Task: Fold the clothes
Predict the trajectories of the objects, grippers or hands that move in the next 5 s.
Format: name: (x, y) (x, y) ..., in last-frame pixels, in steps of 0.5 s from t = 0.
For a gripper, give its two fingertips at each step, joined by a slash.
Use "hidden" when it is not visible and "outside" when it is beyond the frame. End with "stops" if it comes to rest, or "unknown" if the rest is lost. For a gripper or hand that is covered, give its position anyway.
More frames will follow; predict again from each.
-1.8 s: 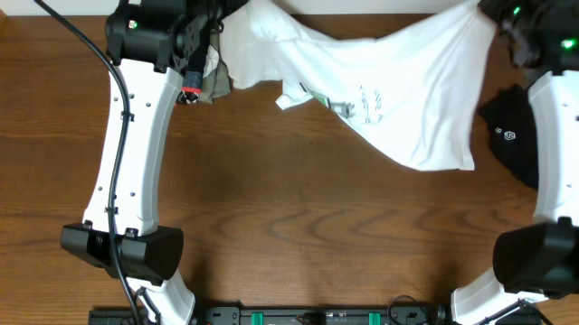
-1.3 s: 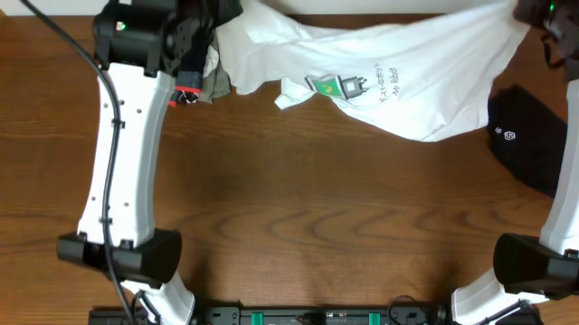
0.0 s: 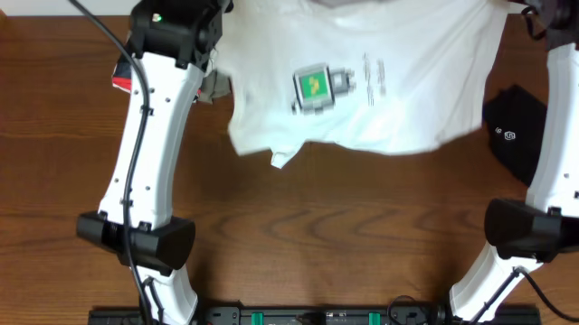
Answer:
white t-shirt: (357, 74) (357, 56) (369, 133) (363, 88) (348, 43) (349, 69) (351, 98) (354, 128) (348, 140) (345, 146) (342, 150)
robot's left gripper: outside (207, 50)/(208, 50) (238, 95)/(239, 94) outside outside (203, 66)/(205, 66) (236, 144)/(237, 144) (252, 193)/(253, 193) (244, 233)/(245, 233) (230, 233)/(231, 233) (236, 263)/(237, 263)
robot's right gripper: outside (557, 37)/(557, 37) (527, 69)/(527, 69) outside outside (535, 49)/(535, 49) (483, 107)/(483, 107) (465, 162)/(465, 162) (473, 183)/(473, 183) (501, 178)/(501, 178) (514, 181)/(514, 181)

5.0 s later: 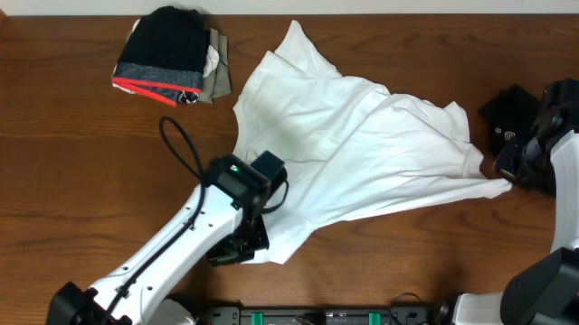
white t-shirt: (342, 150) (338, 153) (337, 156) (341, 160) (344, 162) (344, 162) (344, 162) (344, 162) (344, 161) (348, 159) (350, 157)
robot's left gripper: (236, 263)/(237, 263) (239, 278)/(246, 277) (230, 274)/(257, 270) (231, 262)/(279, 254) (239, 251)/(287, 244) (240, 251)/(287, 243) (242, 247)/(289, 239) stops
robot's right gripper: (514, 181)/(514, 181) (518, 188)/(518, 188) (521, 194)/(521, 194) (495, 181)/(542, 209) (473, 122)/(503, 135) (456, 95)/(479, 102) (453, 109)/(471, 113) (452, 110)/(463, 113) (459, 102)/(459, 102) (476, 71)/(476, 71) (492, 74)/(507, 77)

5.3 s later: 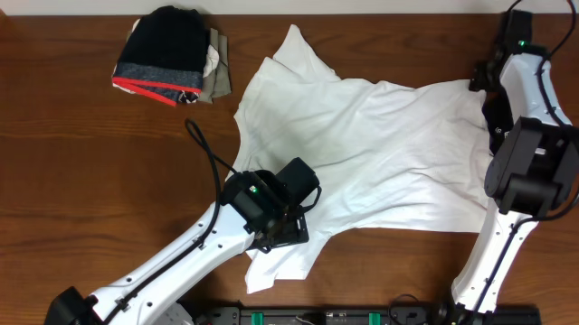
white t-shirt: (350, 157) (350, 157) (350, 157) (350, 157) (350, 157) (350, 157) (350, 157) (350, 157) (350, 157) (347, 157) (338, 156)
black garment with white logo: (530, 141) (530, 141) (531, 141) (536, 140) (540, 141) (544, 142) stops
robot's left gripper: (247, 241)/(294, 234) (246, 241)/(293, 234) (244, 244)/(291, 236) (244, 244)/(291, 237) (247, 241)/(294, 234) (268, 217)/(314, 212) (261, 182)/(303, 178) (263, 181)/(301, 180) (260, 179)/(279, 177) (255, 176)/(273, 173) (227, 173)/(242, 166)
robot's right gripper: (488, 84)/(522, 90) (501, 109)/(501, 109) (499, 135)/(499, 135) (526, 152)/(526, 152) (526, 132)/(526, 132) (465, 142)/(465, 142) (466, 167)/(466, 167) (466, 180)/(466, 180) (462, 192)/(462, 192) (467, 193)/(467, 193) (470, 191)/(470, 191)

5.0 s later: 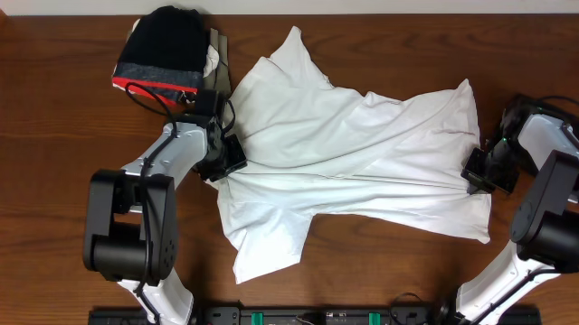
white t-shirt: (338, 156) (337, 156) (337, 156) (337, 156) (337, 156) (335, 156) (332, 155) (329, 154) (327, 154) (329, 156) (330, 158)
robot's left gripper: (227, 173)/(242, 166) (215, 158)/(234, 149) (260, 111)/(279, 105) (266, 107)/(284, 102) (261, 110)/(279, 106) (246, 106)/(263, 101) (236, 108)/(237, 107) (227, 110)/(228, 110) (226, 110)/(227, 110) (225, 111)/(226, 111) (218, 109)/(219, 109)
robot's right gripper: (470, 191)/(470, 191) (472, 163)/(472, 163) (435, 121)/(435, 121) (452, 126)/(452, 126) (449, 138)/(449, 138) (459, 145)/(459, 145) (472, 149)/(472, 149) (484, 154)/(484, 154) (432, 137)/(432, 137) (436, 142)/(436, 142) (454, 146)/(454, 146)

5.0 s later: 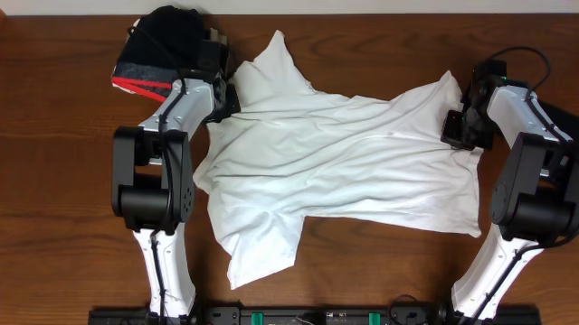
robot's left gripper: (218, 109)/(219, 109) (245, 63)/(247, 63) (273, 70)/(274, 70) (275, 83)/(276, 83) (258, 82)/(259, 82) (250, 81)/(252, 80) (231, 56)/(253, 50) (200, 49)/(245, 37) (145, 100)/(202, 79) (138, 222)/(189, 193) (185, 276)/(222, 243)
robot's right gripper: (454, 146)/(454, 146) (455, 106)/(455, 106) (445, 109)/(445, 109) (444, 102)/(444, 102) (451, 105)/(451, 105) (471, 110)/(471, 110) (485, 88)/(488, 89) (467, 65)/(508, 85) (486, 71)/(542, 91) (463, 160)/(516, 187) (439, 201)/(481, 234)

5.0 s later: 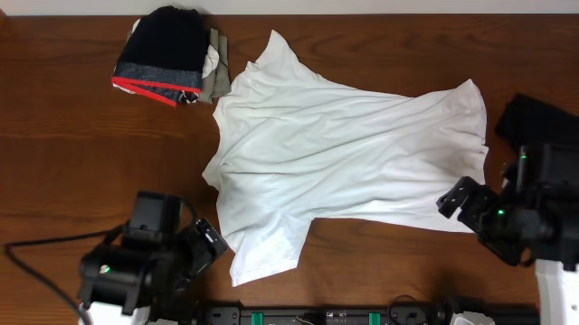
robot's left gripper: (185, 276)/(222, 243) (207, 274)/(242, 248) (211, 283)/(248, 260) (208, 276)/(249, 258) (228, 271)/(268, 256) (230, 272)/(269, 258) (230, 276)/(267, 261) (239, 273)/(255, 266) (248, 270)/(251, 269) stops
robot's right gripper: (439, 201)/(481, 234) (425, 205)/(463, 236) (426, 198)/(464, 229) (426, 197)/(464, 228) (426, 199)/(464, 228) (425, 200)/(465, 228) (425, 202)/(465, 230) (436, 200)/(473, 234) (458, 207)/(487, 252) (479, 209)/(496, 253) (477, 216)/(487, 246)

